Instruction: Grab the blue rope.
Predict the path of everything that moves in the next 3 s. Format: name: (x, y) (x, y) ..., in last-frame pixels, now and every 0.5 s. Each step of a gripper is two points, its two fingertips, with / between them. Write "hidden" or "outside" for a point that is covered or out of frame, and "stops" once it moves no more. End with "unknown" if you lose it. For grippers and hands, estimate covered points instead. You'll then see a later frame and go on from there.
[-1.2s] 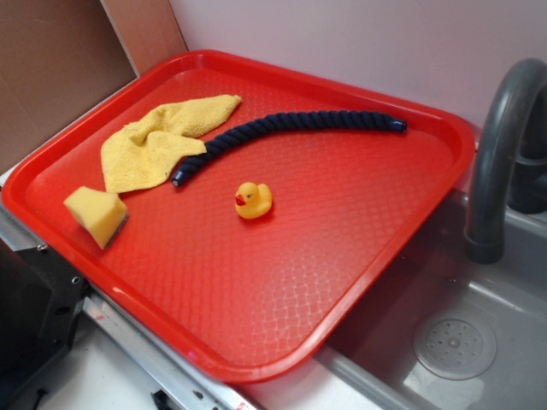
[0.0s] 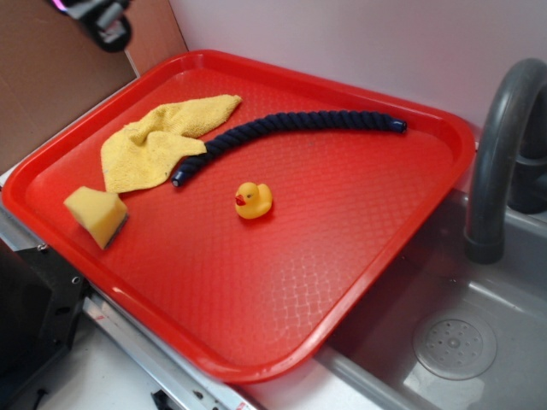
dark blue rope: (280, 122) (280, 122) (280, 122) (280, 122) (263, 100) (242, 72) (229, 55)
robot's right gripper: (89, 10)/(126, 36) (201, 56)/(230, 85) (239, 97)/(264, 127) (258, 122)/(282, 150) (276, 129)/(287, 144) (242, 119)/(253, 130) (181, 18)/(199, 24)

